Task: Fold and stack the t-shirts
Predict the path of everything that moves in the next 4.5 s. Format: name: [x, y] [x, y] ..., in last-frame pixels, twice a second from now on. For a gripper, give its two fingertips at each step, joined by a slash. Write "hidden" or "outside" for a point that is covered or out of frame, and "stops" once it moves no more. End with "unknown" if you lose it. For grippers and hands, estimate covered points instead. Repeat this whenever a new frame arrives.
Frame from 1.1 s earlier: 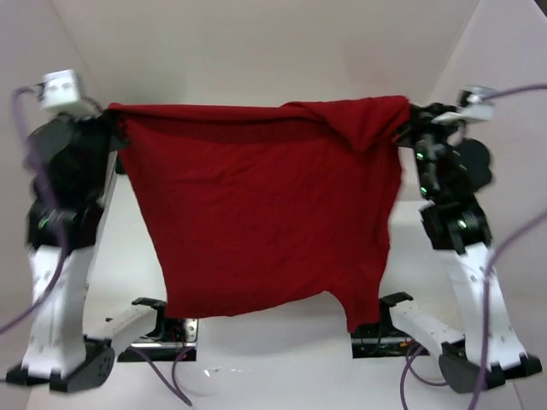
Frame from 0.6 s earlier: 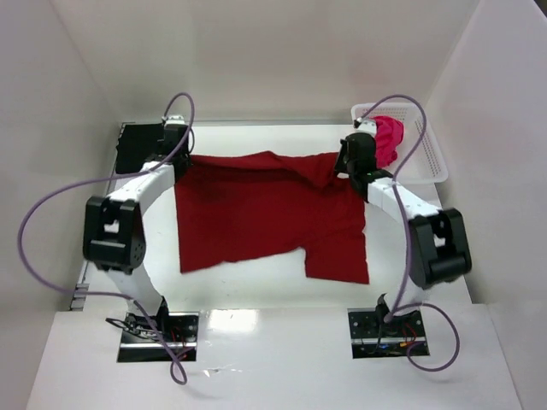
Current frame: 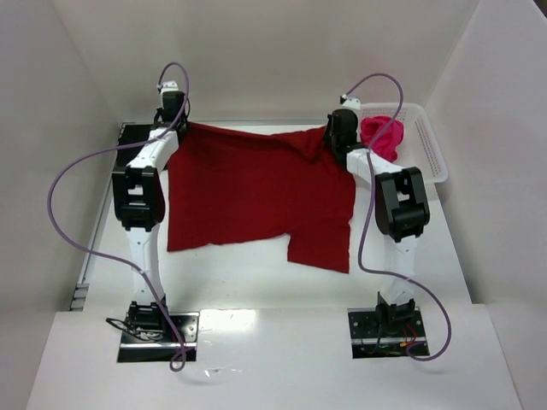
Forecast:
dark red t-shirt: [263, 190] [265, 177] [266, 174] stops
robot's left gripper: [176, 125]/[176, 125] [168, 126]/[191, 121] [165, 153]/[191, 148] [166, 199]/[192, 193] [164, 202]/[190, 194] [163, 204]/[188, 196] [159, 207]/[184, 198] [166, 219]/[189, 208] [170, 221]/[190, 212] [180, 218]/[180, 218]
robot's right gripper: [331, 130]/[331, 130] [327, 120]/[348, 127] [331, 123]/[357, 130] [327, 187]/[351, 194] [326, 219]/[347, 228] [329, 237]/[347, 245] [336, 240]/[336, 240] [337, 231]/[337, 231] stops

